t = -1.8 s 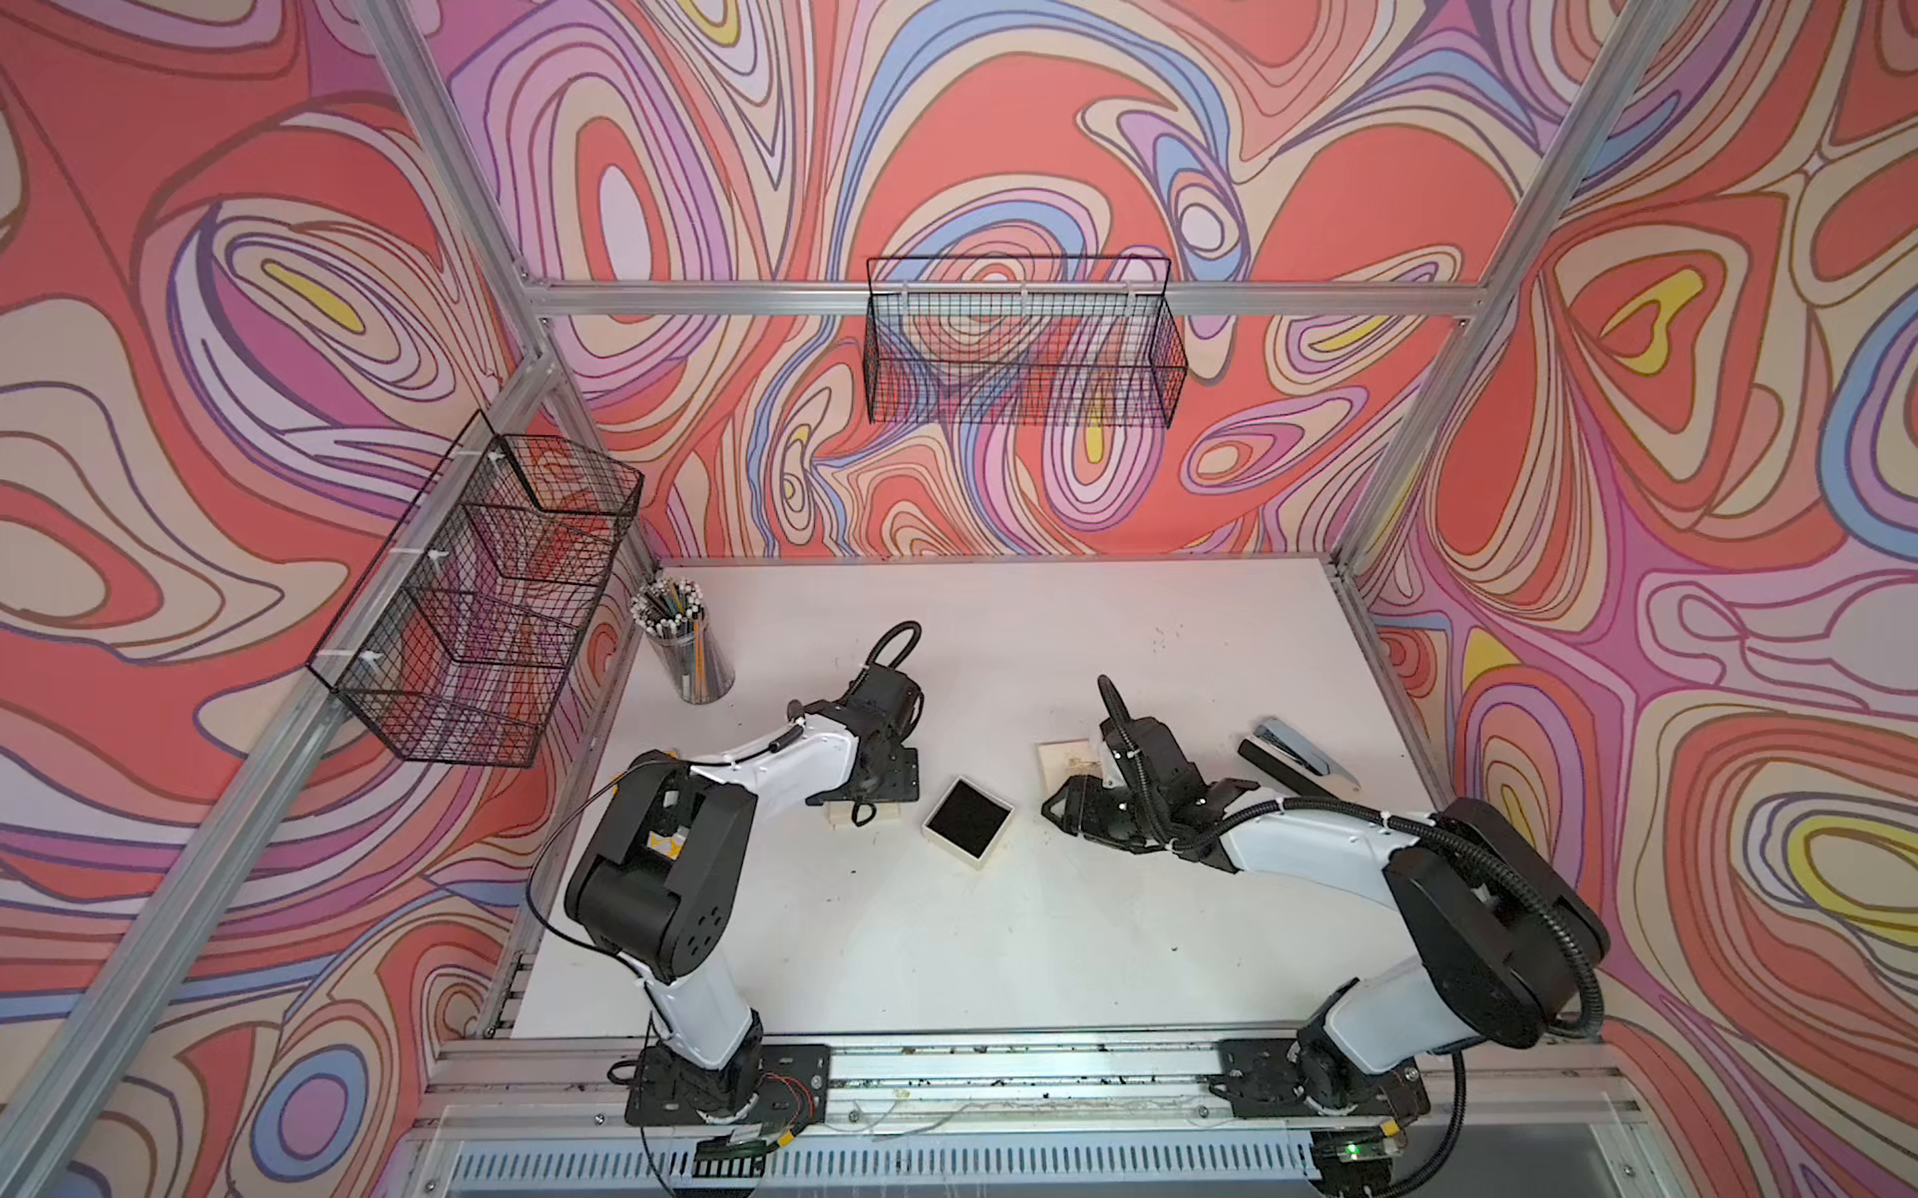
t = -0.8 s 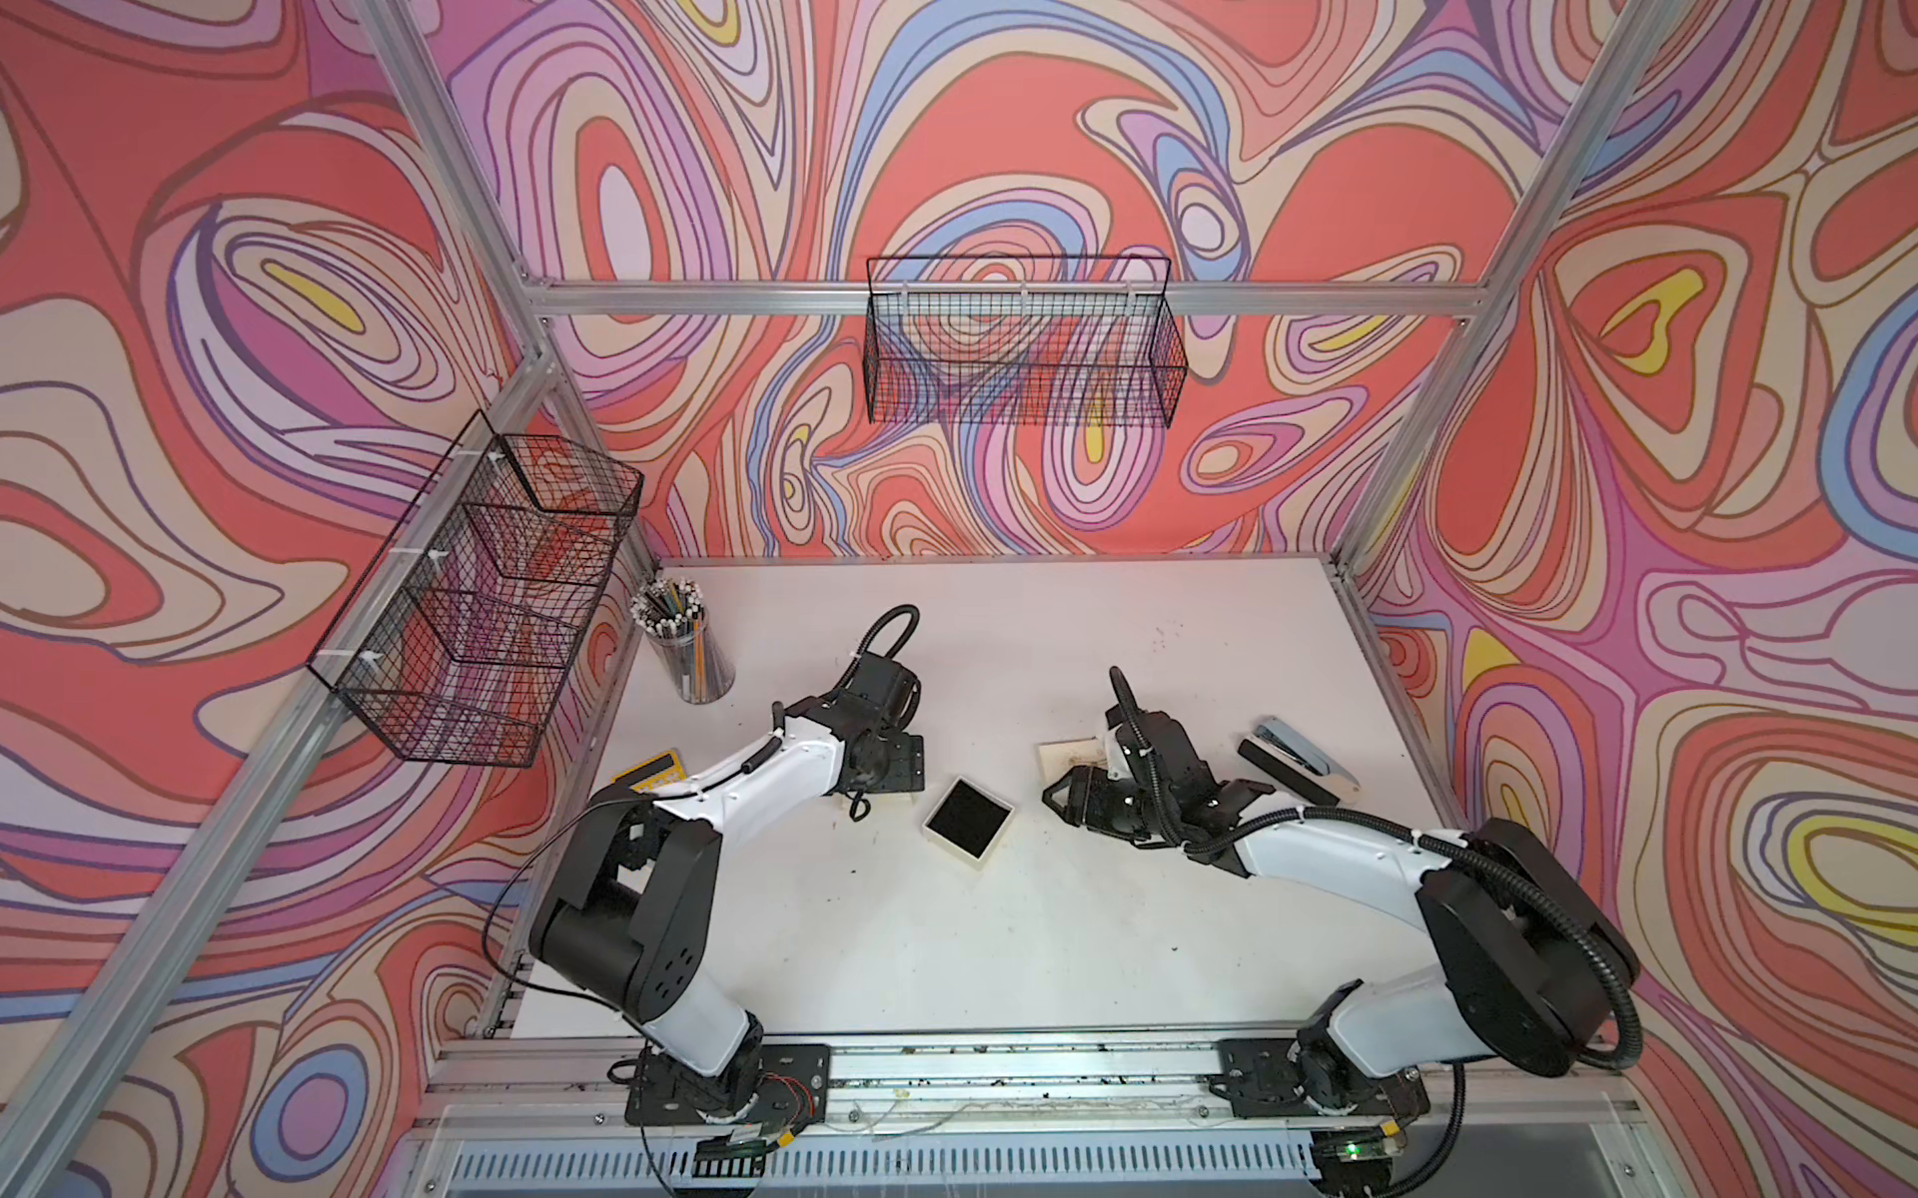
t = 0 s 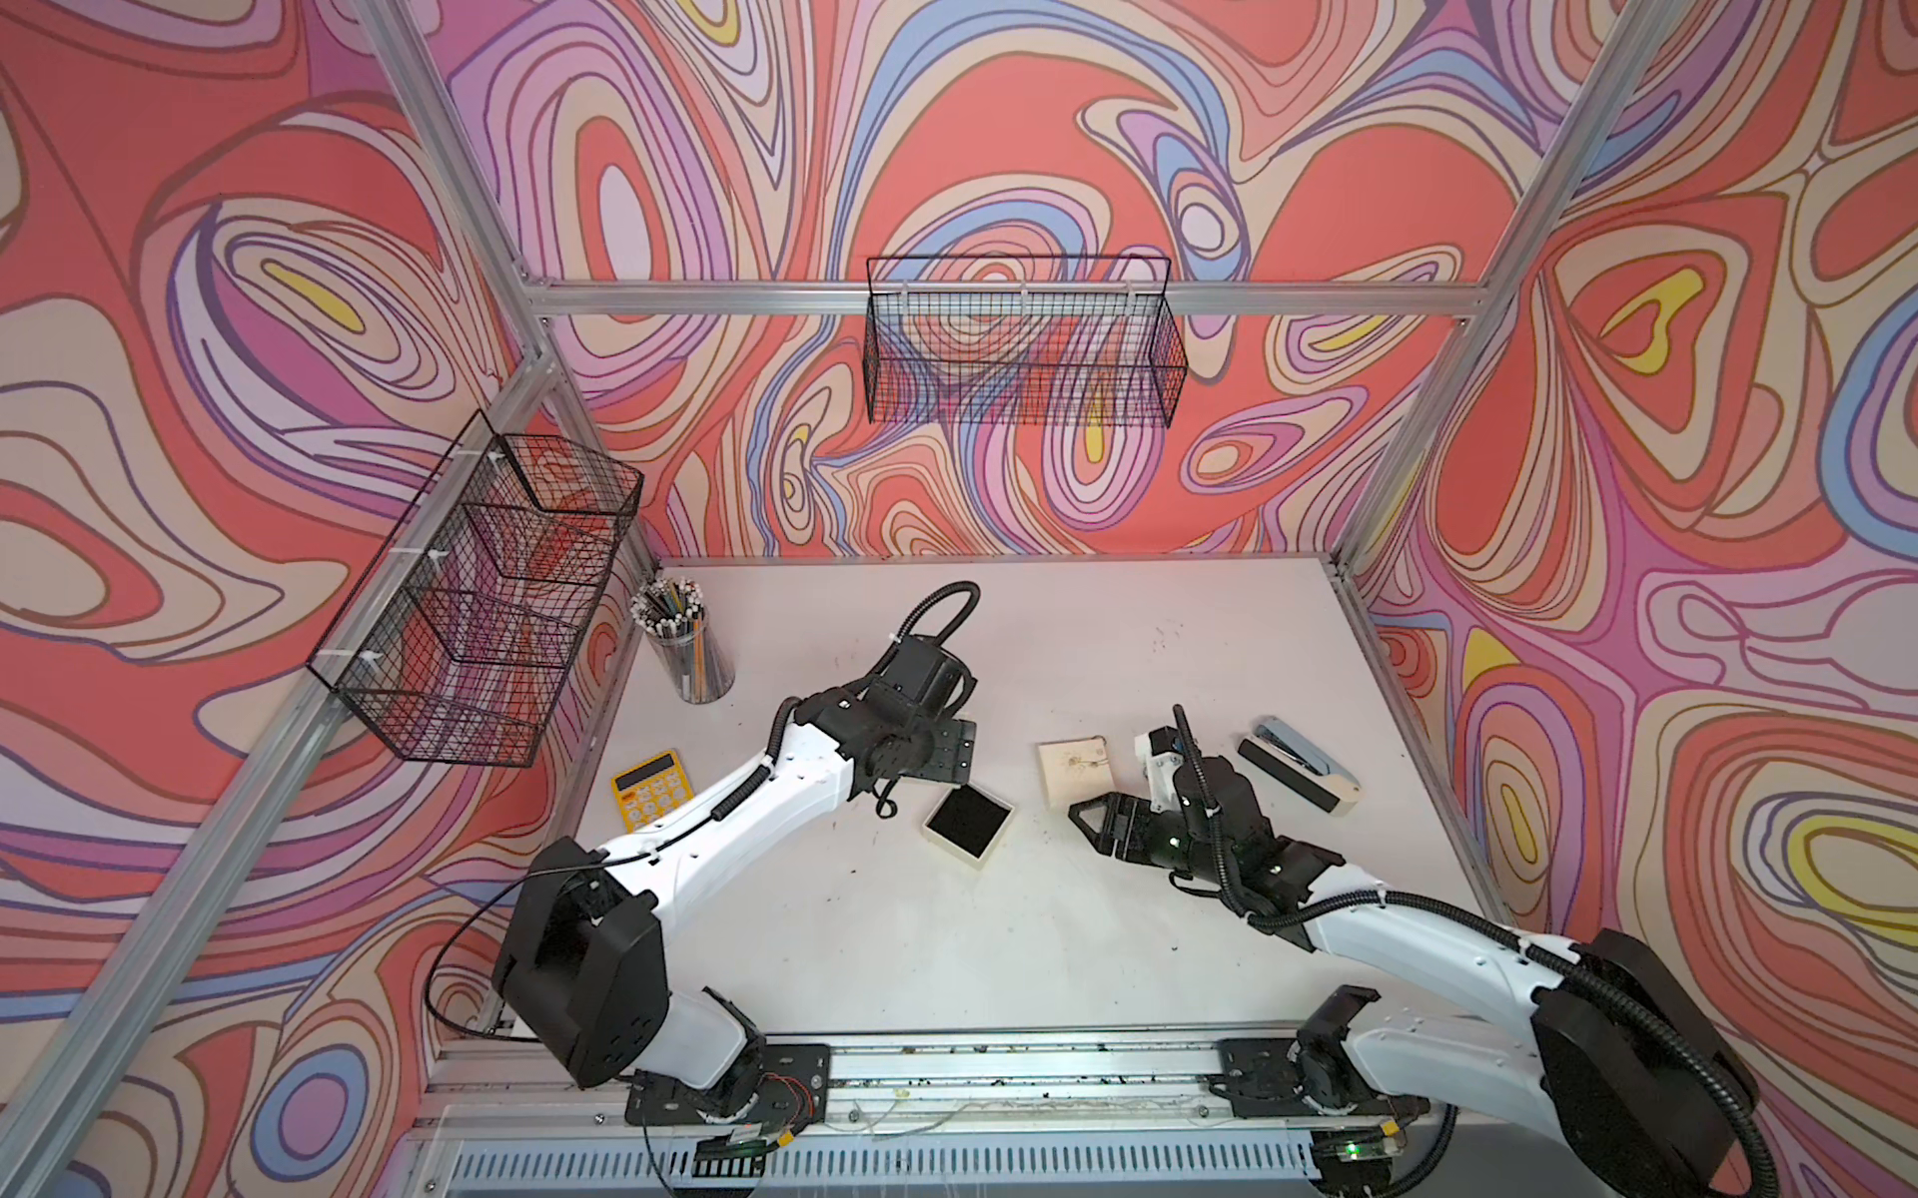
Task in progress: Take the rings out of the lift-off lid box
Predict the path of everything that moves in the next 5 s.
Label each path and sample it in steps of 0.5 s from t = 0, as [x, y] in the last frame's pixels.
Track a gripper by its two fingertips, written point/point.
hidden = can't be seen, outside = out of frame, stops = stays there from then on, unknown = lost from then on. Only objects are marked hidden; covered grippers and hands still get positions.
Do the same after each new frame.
cream square box lid: [932, 767] [959, 779] [967, 804] [975, 826] stops
robot's left gripper: [895, 739]/[961, 750] [926, 745]/[991, 765] [940, 767]/[1002, 794] [944, 798]/[1004, 829] stops

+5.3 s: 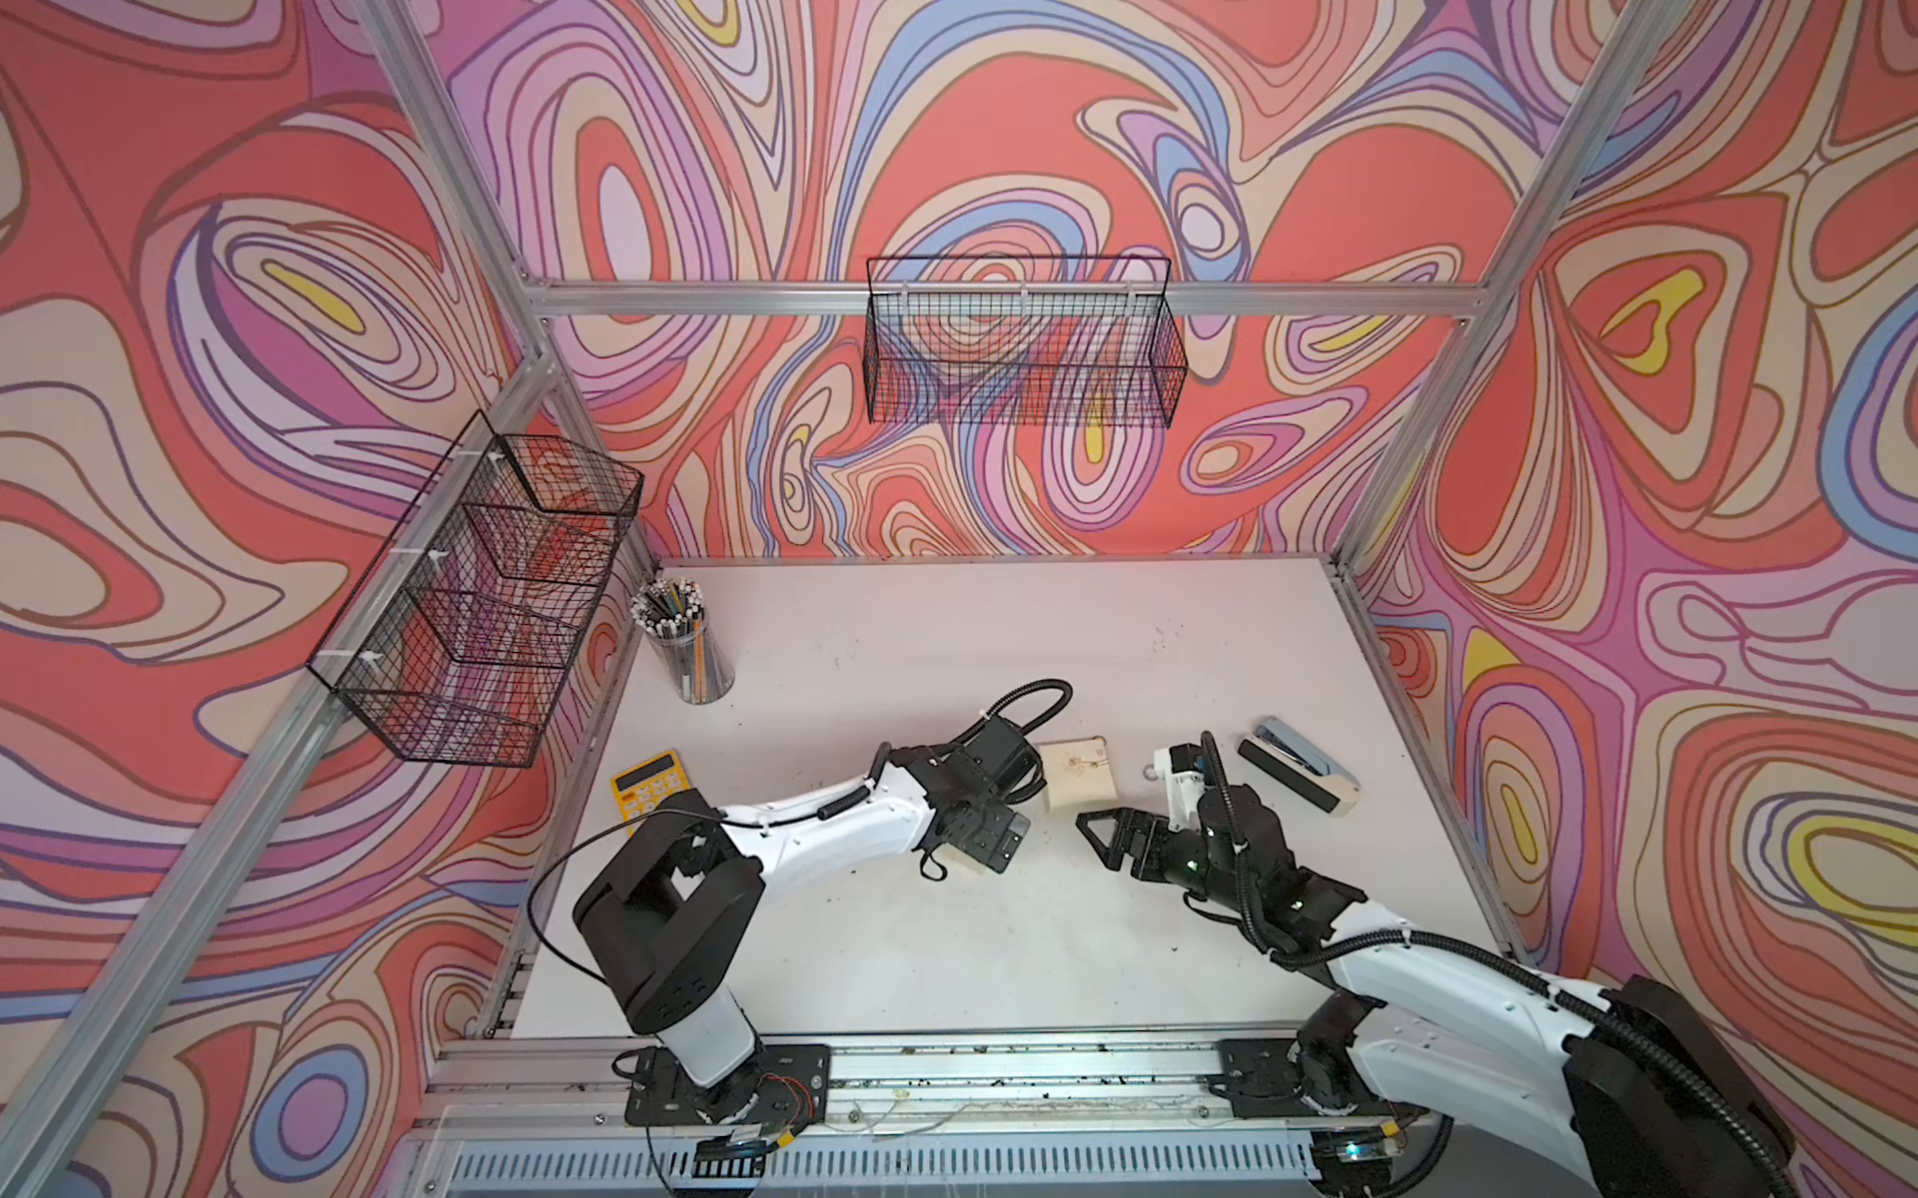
robot's left gripper: [939, 797]/[1004, 837] [951, 777]/[1019, 814] [963, 791]/[1014, 816] [969, 795]/[1012, 815] [970, 802]/[1012, 821] [972, 806]/[1014, 823] [980, 804]/[1011, 815] [980, 807]/[1009, 817] [901, 736]/[976, 751] [768, 721]/[845, 710] [712, 757]/[791, 739]
robot's right gripper: [1078, 819]/[1123, 827] [1077, 814]/[1123, 822] [1087, 803]/[1133, 811] [1093, 800]/[1139, 808] [1094, 799]/[1140, 808] [1095, 800]/[1141, 809] [1095, 800]/[1141, 810] [1098, 802]/[1145, 812] [1135, 743]/[1194, 756] [1195, 701]/[1274, 712] [1265, 706]/[1342, 733]

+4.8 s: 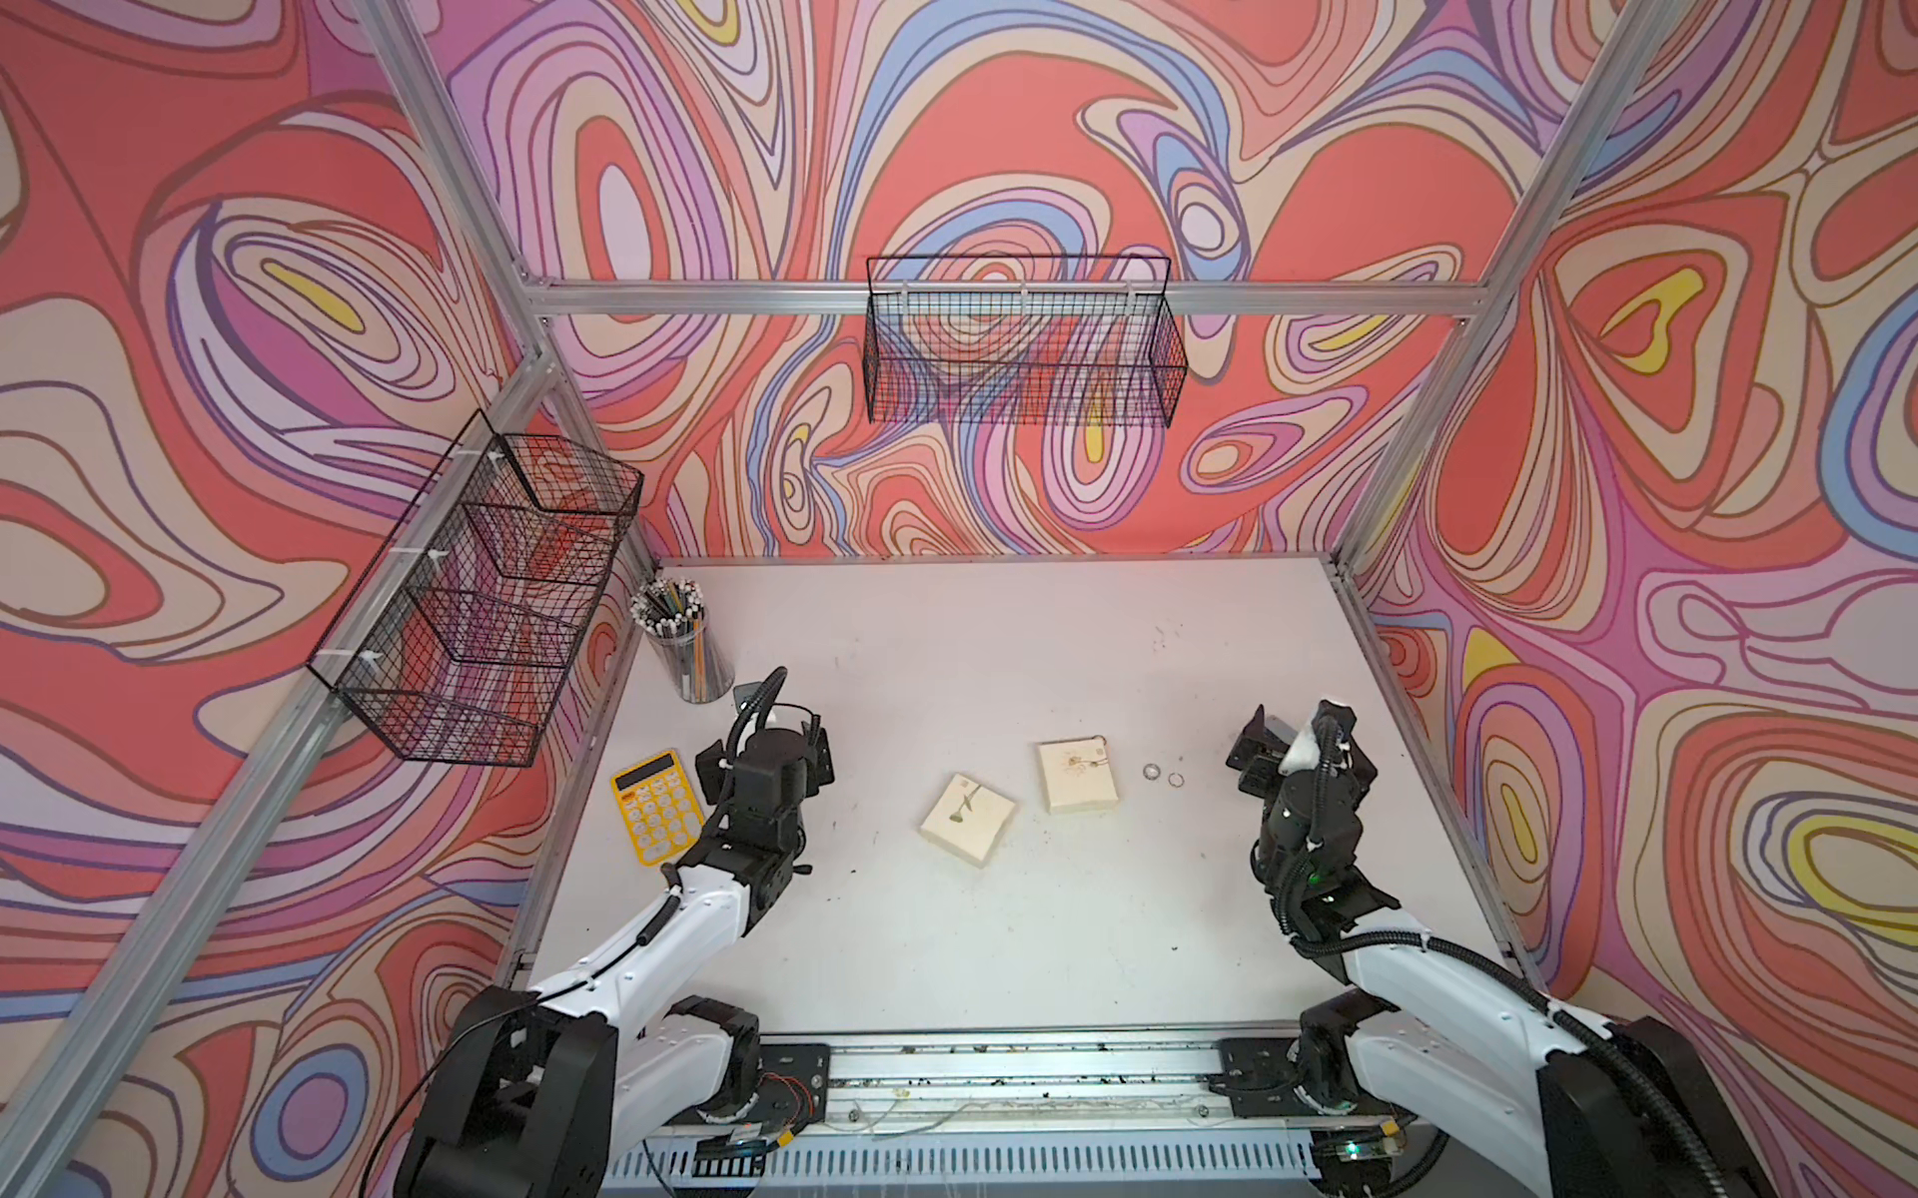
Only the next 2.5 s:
robot's right gripper: [1259, 710]/[1338, 734] [1262, 717]/[1335, 745] [1263, 710]/[1334, 735] [1234, 688]/[1301, 701] [1208, 688]/[1273, 693] [1208, 688]/[1273, 693]

